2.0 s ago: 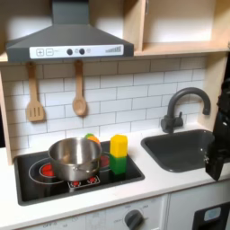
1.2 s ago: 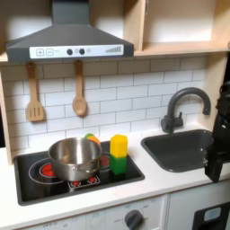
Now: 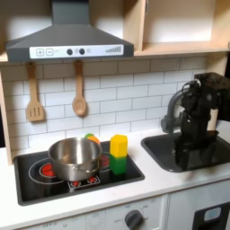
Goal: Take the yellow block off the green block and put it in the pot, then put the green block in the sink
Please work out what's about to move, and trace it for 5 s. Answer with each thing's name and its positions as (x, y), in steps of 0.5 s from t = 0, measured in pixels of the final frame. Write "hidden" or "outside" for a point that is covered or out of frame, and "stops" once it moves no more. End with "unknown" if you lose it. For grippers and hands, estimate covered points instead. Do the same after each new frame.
gripper: (193, 159) (180, 145) (170, 133) (155, 128) (139, 130) (131, 130) (126, 130) (123, 131) (121, 137) (122, 140) (119, 140)

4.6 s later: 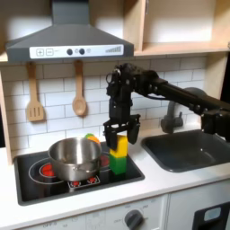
yellow block: (119, 146) (119, 146) (119, 146) (119, 146) (119, 145) (121, 143) (120, 139) (114, 134) (104, 136) (93, 141) (83, 146)
gripper: (122, 140) (119, 140) (118, 145) (121, 146) (120, 146) (121, 146) (124, 139) (116, 133) (106, 136) (95, 141) (84, 145)

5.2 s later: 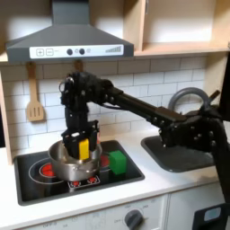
yellow block: (81, 149) (77, 156) (76, 160) (77, 162) stops
gripper: (82, 148) (78, 156) (78, 158) (78, 162) (79, 163) (79, 160) (80, 150) (84, 139) (98, 134) (114, 136) (118, 143)

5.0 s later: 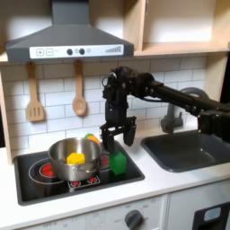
green block: (118, 163) (118, 163) (118, 163) (118, 163) (118, 162) (119, 160) (121, 158) (123, 153) (131, 149) (138, 149) (150, 147)
gripper: (118, 143) (119, 146) (119, 151) (120, 156) (118, 161) (118, 164) (118, 164) (121, 154) (129, 149) (136, 151) (148, 148)

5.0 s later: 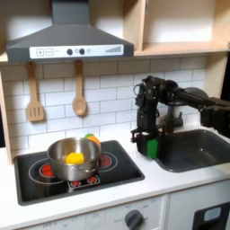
green block: (150, 147) (165, 143) (169, 145) (171, 149) (172, 152) (178, 161) (181, 166) stops
gripper: (148, 148) (164, 144) (173, 145) (171, 150) (170, 153) (170, 156) (172, 156) (175, 145) (165, 142) (151, 151) (146, 160)

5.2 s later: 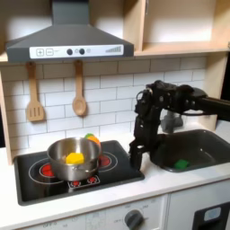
gripper: (145, 161) (147, 168) (152, 178) (157, 184) (149, 175) (141, 154) (140, 139) (133, 128) stops

